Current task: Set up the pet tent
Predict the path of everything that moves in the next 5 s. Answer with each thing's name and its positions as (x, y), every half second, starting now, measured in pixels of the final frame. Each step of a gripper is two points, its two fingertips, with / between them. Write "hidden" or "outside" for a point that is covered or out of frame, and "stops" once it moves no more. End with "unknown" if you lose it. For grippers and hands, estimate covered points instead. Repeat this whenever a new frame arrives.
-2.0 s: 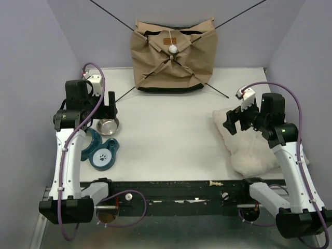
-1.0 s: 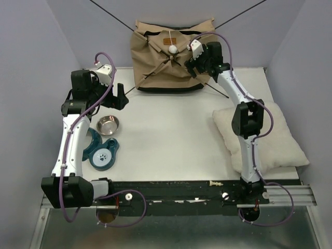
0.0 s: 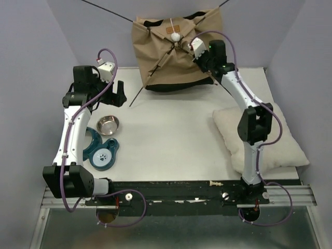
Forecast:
tan fabric pet tent with black poles: (177, 52) (184, 61) (191, 83) (197, 108) (199, 113) (199, 113) (199, 110) (198, 99) stops
robot's left gripper: (111, 93)/(126, 99) (119, 90)/(132, 95) (124, 111)/(134, 118) (119, 128)/(130, 131) (108, 126)/(118, 123) (110, 127)/(119, 124) (115, 130)/(123, 127) (129, 122)/(138, 129) (150, 115)/(158, 123) (156, 110)/(161, 115) (159, 114)/(159, 114)
robot's right gripper: (198, 63)/(198, 63) (212, 61)/(212, 61) (220, 104)/(220, 103) (201, 108)/(205, 91) (149, 146)/(140, 132) (143, 145)/(136, 137) (139, 128)/(139, 128) (146, 83)/(146, 83) (150, 79)/(150, 79) (151, 78)/(151, 78) (153, 84)/(153, 84)

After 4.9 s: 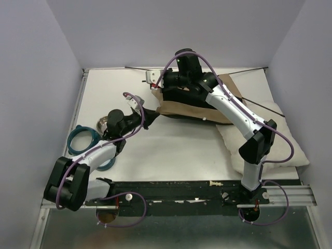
tan fabric pet tent with black poles: (199, 99) (191, 100) (191, 103) (191, 106) (191, 107) (191, 107) (191, 107) stops
robot's left gripper: (160, 113)/(160, 113) (153, 123)/(153, 123) (151, 131)/(151, 131) (151, 135)/(151, 135) (151, 135)/(151, 135) (151, 136)/(151, 136) (152, 137)/(152, 137) (153, 136)/(153, 136) (156, 138)/(156, 138) (156, 141)/(158, 141) (153, 138)/(156, 139)
robot's right gripper: (152, 80)/(152, 80) (159, 103)/(159, 103) (160, 121)/(160, 121) (159, 120)/(159, 120) (159, 123)/(159, 123) (159, 123)/(159, 123) (160, 125)/(160, 125) (158, 126)/(158, 126) (160, 128)/(160, 128) (159, 130)/(159, 130) (159, 130)/(159, 130)

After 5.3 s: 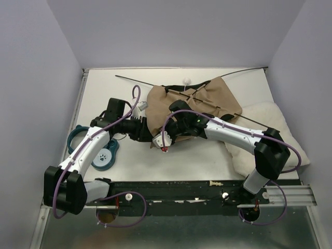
tan fabric pet tent with black poles: (192, 110) (191, 110) (190, 104) (189, 103) (190, 104) (192, 106) stops
robot's left gripper: (151, 138)/(155, 140) (142, 135)/(148, 143) (146, 136)/(153, 142) (153, 135)/(157, 138) (157, 137)/(157, 137) (157, 140)/(157, 140) (157, 140)/(157, 140) (157, 141)/(157, 141) (157, 142)/(157, 142) stops
robot's right gripper: (159, 131)/(159, 131) (158, 125)/(158, 125) (161, 107)/(161, 107) (162, 108)/(162, 108) (163, 113)/(163, 113) (163, 124)/(163, 124) (161, 127)/(161, 127) (160, 127)/(160, 127) stops

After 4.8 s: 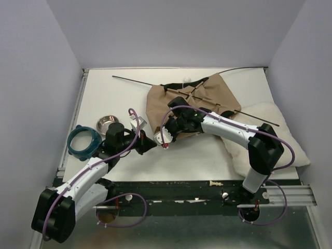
tan fabric pet tent with black poles: (192, 107) (192, 107) (193, 107) (194, 107) (194, 107) (194, 108) (194, 110) (194, 112) (195, 113) (196, 114) (197, 117)
robot's left gripper: (157, 144)/(157, 144) (158, 143)/(158, 143) (162, 144)/(162, 144) (163, 146)/(165, 146) (166, 140)/(169, 140) (168, 141)/(168, 141) (165, 141)/(165, 141) (164, 142)/(164, 142) (163, 144)/(163, 144) (160, 143)/(160, 143) (157, 144)/(157, 144)
robot's right gripper: (162, 129)/(162, 129) (162, 130)/(162, 130) (164, 133)/(164, 133) (167, 134)/(167, 134) (165, 136)/(165, 136) (167, 137)/(165, 135) (175, 125)/(170, 116) (180, 109)/(176, 95) (191, 94)/(193, 85) (199, 101)/(201, 93) (205, 98)/(205, 87)

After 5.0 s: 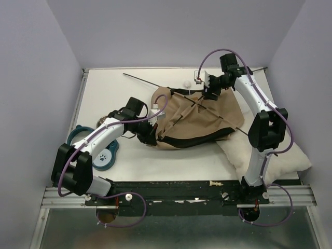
tan fabric pet tent with black poles: (197, 117) (197, 117) (197, 117) (197, 115) (192, 108) (187, 101) (185, 102) (183, 103) stops
robot's left gripper: (157, 144)/(157, 144) (157, 143)/(157, 143) (159, 143)/(160, 144) (166, 138)/(167, 140) (156, 125)/(156, 125) (147, 111)/(147, 111) (133, 64)/(142, 74) (119, 62)/(129, 70) (114, 96)/(118, 100) (111, 102)/(114, 106) (116, 107)/(119, 111)
robot's right gripper: (204, 99)/(204, 88) (201, 98)/(200, 98) (201, 98)/(201, 98) (202, 98)/(202, 98) (204, 100)/(204, 85) (212, 83)/(212, 83) (214, 75)/(214, 75) (214, 86)/(214, 86) stops

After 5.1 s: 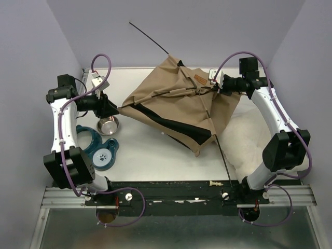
tan fabric pet tent with black poles: (183, 104) (183, 105) (183, 105) (186, 106) (187, 107) (187, 111) (187, 115) (201, 96) (214, 51) (211, 10) (214, 3)
fluffy white cushion: (261, 143) (261, 143) (261, 143) (261, 143) (261, 143) (261, 145) (261, 147) (258, 146) (248, 144) (237, 143) (236, 143)
robot's left gripper: (117, 107)/(120, 111) (116, 105)/(119, 109) (119, 109)/(120, 111) (126, 113)/(126, 113) (133, 118)/(133, 118) (121, 91)/(130, 100) (105, 60)/(122, 69) (101, 55)/(117, 58) (99, 56)/(116, 58) (129, 71)/(139, 82) (133, 67)/(143, 78)
robot's right gripper: (214, 88)/(214, 88) (213, 90)/(213, 90) (213, 90)/(213, 90) (214, 90)/(214, 90) (213, 92)/(213, 92) (213, 97)/(213, 97) (221, 107)/(221, 107) (237, 107)/(237, 107) (232, 66)/(232, 66) (227, 27)/(227, 27) outside

